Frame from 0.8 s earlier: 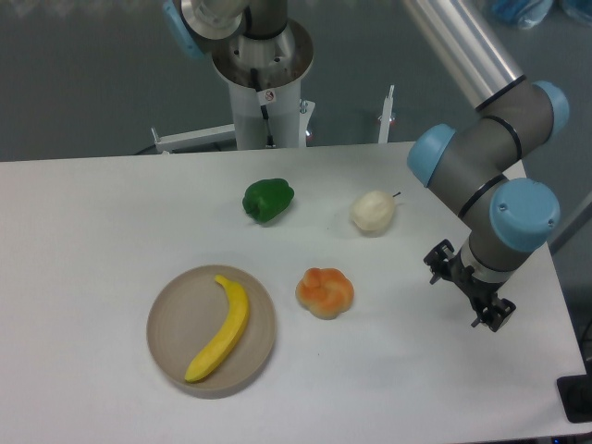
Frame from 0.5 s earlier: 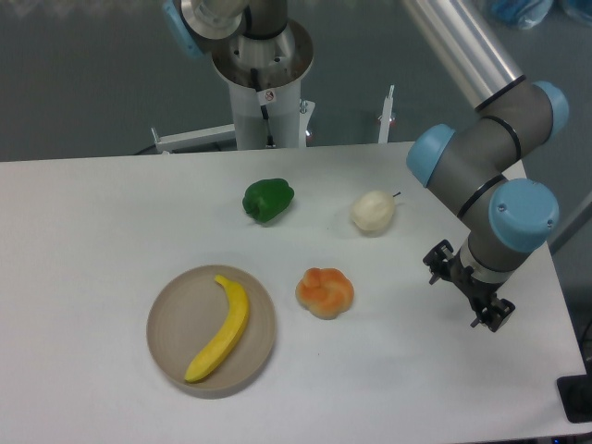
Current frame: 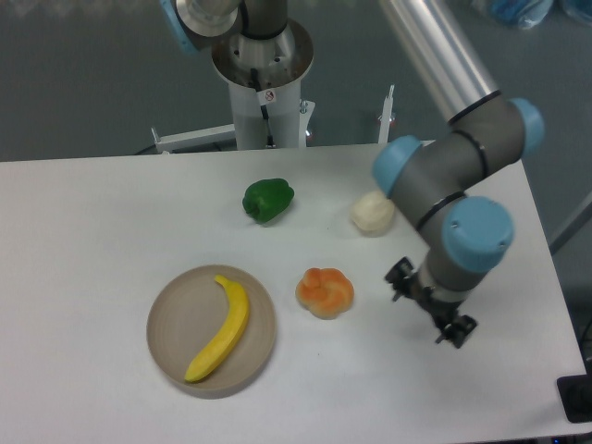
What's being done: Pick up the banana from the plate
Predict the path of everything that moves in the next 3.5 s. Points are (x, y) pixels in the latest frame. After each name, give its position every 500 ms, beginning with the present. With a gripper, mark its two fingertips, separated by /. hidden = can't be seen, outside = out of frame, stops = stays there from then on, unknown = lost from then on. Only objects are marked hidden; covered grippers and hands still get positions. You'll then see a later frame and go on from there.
yellow banana: (225, 331) (225, 331) (222, 332) (219, 332) (216, 333) (234, 331) (327, 327) (410, 296)
gripper: (443, 336)/(403, 298) (309, 363)/(267, 329) (254, 337)/(216, 306) (256, 326)/(219, 297) (238, 320)/(234, 317) (250, 314)/(249, 314) (336, 314)/(334, 313) (432, 286)/(431, 285)

